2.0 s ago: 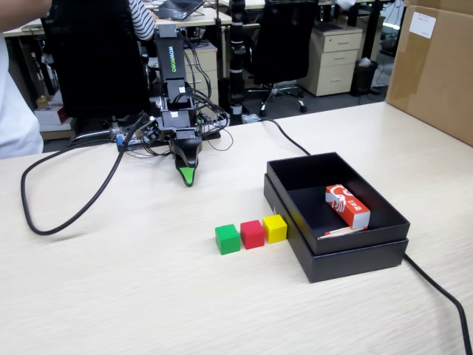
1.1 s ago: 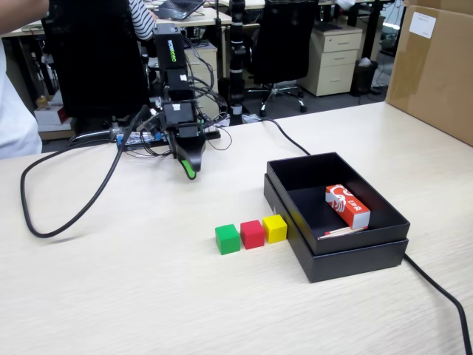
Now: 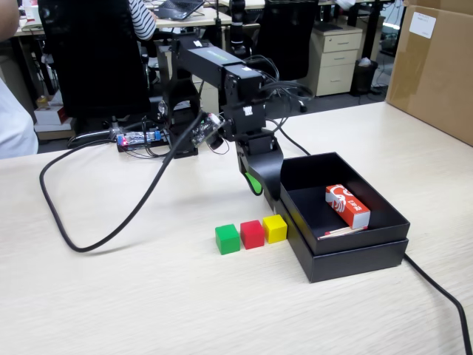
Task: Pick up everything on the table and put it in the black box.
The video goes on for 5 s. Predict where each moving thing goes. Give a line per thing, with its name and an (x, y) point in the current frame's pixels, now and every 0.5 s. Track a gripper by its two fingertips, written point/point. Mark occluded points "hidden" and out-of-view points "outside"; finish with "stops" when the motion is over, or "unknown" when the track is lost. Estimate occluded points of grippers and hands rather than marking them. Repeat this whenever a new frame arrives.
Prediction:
yellow cube: (275, 229) (275, 229) (281, 193) (287, 158) (295, 141) (308, 190) (309, 201) stops
black robot gripper: (258, 195)/(276, 200) (264, 212)/(283, 223) (271, 186)/(288, 193) (278, 160)/(293, 163) (287, 151)/(300, 152) (301, 195)/(314, 200) (294, 184)/(312, 191) (270, 171)/(283, 172) (245, 201)/(256, 212) (246, 221)/(261, 235) (247, 232)/(256, 244)

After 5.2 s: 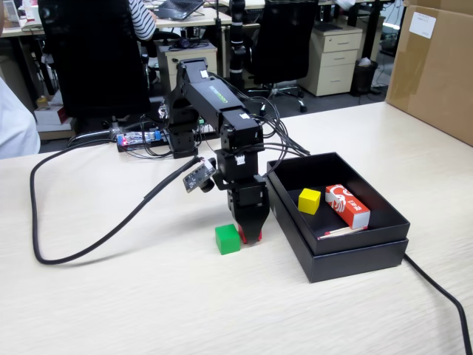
red cube: (250, 231) (282, 177) (307, 171) (309, 190) (309, 191) (310, 191) (310, 191) (310, 191) (310, 191) (308, 202) (306, 216)
green cube: (228, 239) (228, 239) (228, 239) (228, 239) (228, 239) (228, 239) (229, 235) (247, 187) (309, 154) (317, 169) (313, 189)
black robot gripper: (247, 234)/(252, 243) (277, 183)/(287, 188) (299, 174)/(312, 179) (281, 197)/(292, 204) (248, 208)/(254, 217) (222, 222)/(225, 233) (226, 238)/(229, 250) (242, 193)/(250, 201) (301, 161)/(321, 162) (307, 167)/(332, 168) (301, 177)/(330, 178)

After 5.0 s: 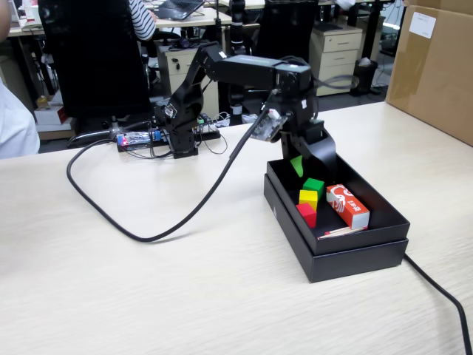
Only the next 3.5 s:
black robot gripper: (301, 177)/(330, 178) (255, 138)/(272, 126) (200, 150)/(203, 142) (195, 170)/(197, 159) (195, 181)/(197, 163) (195, 185)/(197, 164) stops

